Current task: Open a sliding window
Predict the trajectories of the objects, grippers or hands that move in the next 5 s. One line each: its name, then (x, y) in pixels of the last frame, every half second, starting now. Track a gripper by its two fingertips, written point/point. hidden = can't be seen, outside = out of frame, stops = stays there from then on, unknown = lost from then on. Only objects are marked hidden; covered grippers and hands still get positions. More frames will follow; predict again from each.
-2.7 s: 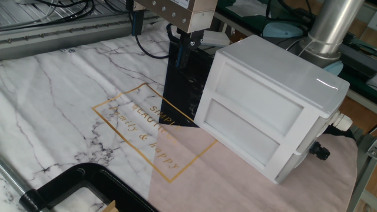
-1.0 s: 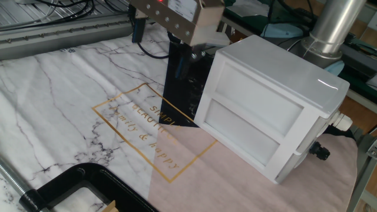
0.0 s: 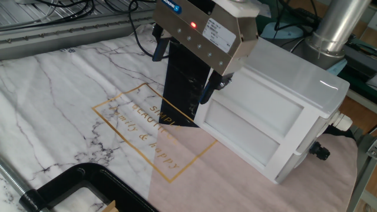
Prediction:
Schunk two-finger gripper: (156, 60)/(202, 103) (161, 65)/(207, 107) (175, 79)/(227, 116) (173, 88)/(232, 123) (186, 105)/(257, 132) (180, 127)/(263, 148) (133, 158)/(213, 183) (138, 155)/(208, 181) (170, 153)/(236, 173) outside outside

